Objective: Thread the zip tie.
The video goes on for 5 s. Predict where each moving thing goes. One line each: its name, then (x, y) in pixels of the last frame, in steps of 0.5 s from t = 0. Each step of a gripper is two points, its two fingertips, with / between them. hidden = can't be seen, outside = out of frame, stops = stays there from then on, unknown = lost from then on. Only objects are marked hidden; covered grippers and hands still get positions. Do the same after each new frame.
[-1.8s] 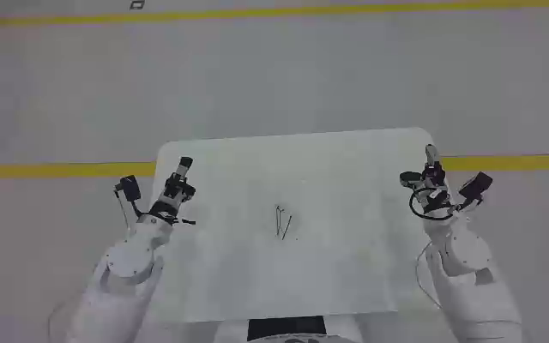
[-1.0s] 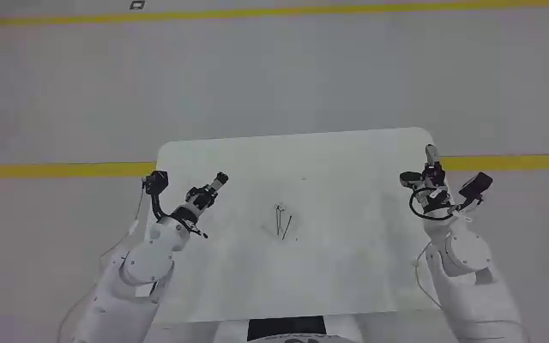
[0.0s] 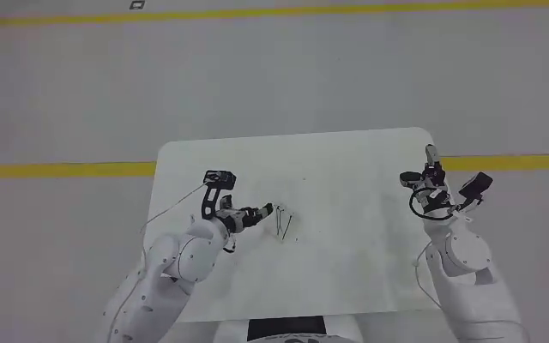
left gripper: (271, 207)/(228, 200) (278, 214)/(238, 207) (285, 221)/(247, 215) (290, 225)/(254, 220) (294, 225)/(258, 220) (294, 225)/(258, 221) (288, 225)/(260, 222) (288, 226)/(266, 221) (286, 224)/(270, 219) (286, 223)/(272, 218) (285, 221)/(275, 218)

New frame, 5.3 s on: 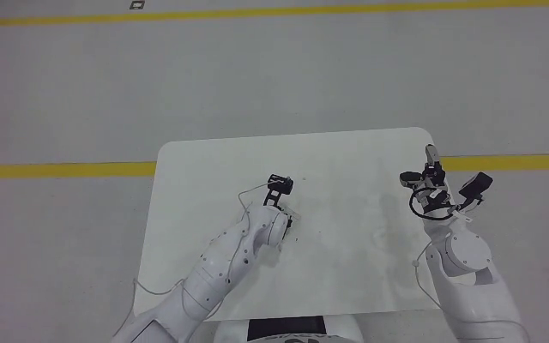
black zip tie: hidden hidden hidden hidden (273, 226) (258, 232) (254, 222) (256, 204) (257, 200) stops
left gripper: (284, 220)/(277, 218) (280, 220)/(278, 218) (279, 219)/(277, 216) (278, 218)/(276, 215) (277, 217)/(274, 214) (263, 223)/(261, 219) (259, 214)/(257, 210) (261, 198)/(258, 194) stops

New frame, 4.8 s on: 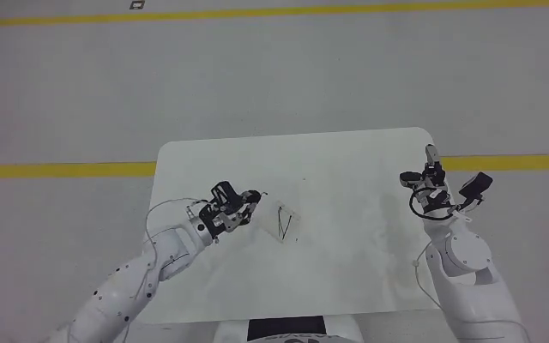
right gripper: (430, 146)/(402, 178) (430, 146)/(402, 178) (421, 144)/(396, 176) (375, 142)/(367, 168) (329, 167)/(339, 185) (277, 201)/(297, 205) (264, 210)/(283, 212) (267, 197)/(282, 210) (270, 184)/(282, 209) (268, 176)/(278, 207) (264, 178)/(272, 211)

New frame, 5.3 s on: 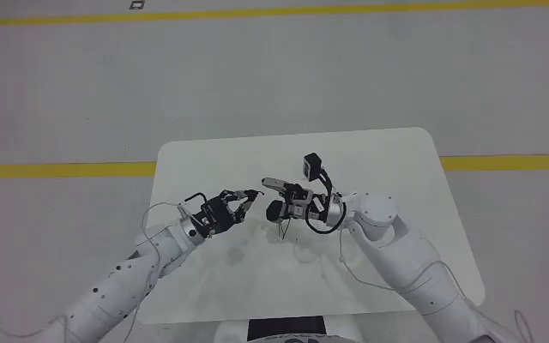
black zip tie: (254, 194) (254, 194) (254, 194) (254, 194) (254, 194) (254, 194) (254, 194) (254, 193) (256, 192) (260, 189) (266, 181)
left gripper: (257, 194)/(256, 191) (257, 194)/(256, 191) (257, 194)/(256, 191) (257, 194)/(256, 191) (257, 194)/(256, 191) (257, 194)/(256, 191) (257, 194)/(256, 191) (258, 194)/(256, 191) (260, 198)/(253, 187) (264, 214)/(238, 173) (256, 206)/(225, 167)
right gripper: (262, 181)/(269, 214) (260, 178)/(264, 208) (262, 186)/(263, 199) (262, 186)/(264, 197) (262, 187)/(263, 198) (262, 188)/(263, 198) (262, 190)/(263, 195) (262, 190)/(264, 194) (264, 189)/(265, 193) (267, 187)/(268, 190) (274, 181)/(275, 184)

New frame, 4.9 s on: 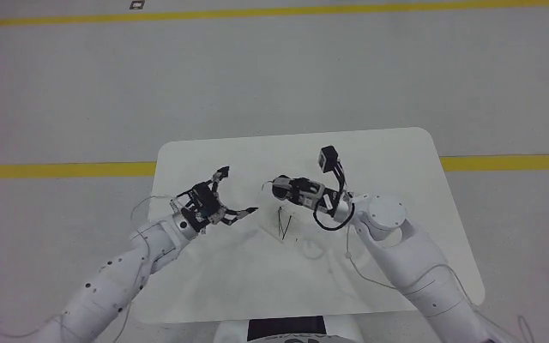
black zip tie: (265, 183) (272, 177) (278, 179) (275, 185) (260, 197) (251, 203) (246, 204) stops
left gripper: (257, 208)/(228, 167) (250, 196)/(214, 167) (232, 181)/(211, 174) (219, 176)/(213, 189) (218, 182)/(224, 205) (226, 184)/(235, 207) (231, 186)/(244, 211) (232, 185)/(247, 212) (234, 187)/(250, 216) (235, 191)/(253, 221) (239, 194)/(253, 222)
right gripper: (273, 182)/(274, 185) (278, 178)/(279, 181) (281, 180)/(282, 183) (277, 187)/(277, 188) (263, 198)/(264, 198) (255, 204)/(256, 206) stops

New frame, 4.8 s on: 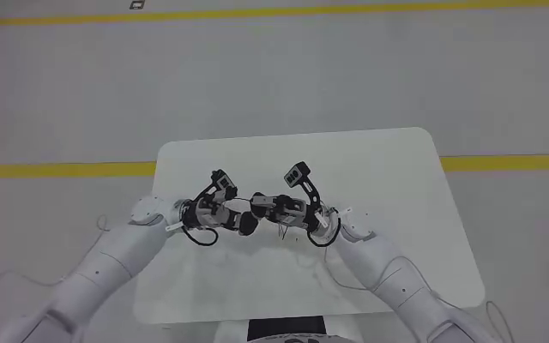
black zip tie: (243, 199) (245, 206) (245, 208) (245, 209) (244, 209) (244, 210) (244, 210) (243, 208) (243, 208) (240, 206) (236, 205)
left gripper: (236, 193)/(255, 225) (243, 196)/(251, 217) (245, 202)/(251, 214) (248, 206)/(251, 212) (249, 207)/(250, 212) (249, 207)/(250, 212) (250, 208)/(250, 212) (249, 205)/(250, 210) (249, 205)/(250, 209) (245, 204)/(248, 208) (241, 202)/(244, 206)
right gripper: (250, 200)/(252, 203) (253, 207)/(254, 210) (253, 208)/(255, 212) (253, 210)/(255, 212) (253, 210)/(255, 213) (253, 210)/(254, 213) (253, 210)/(254, 213) (255, 203)/(255, 216) (264, 192)/(261, 215) (269, 188)/(264, 214) (269, 188)/(264, 214)

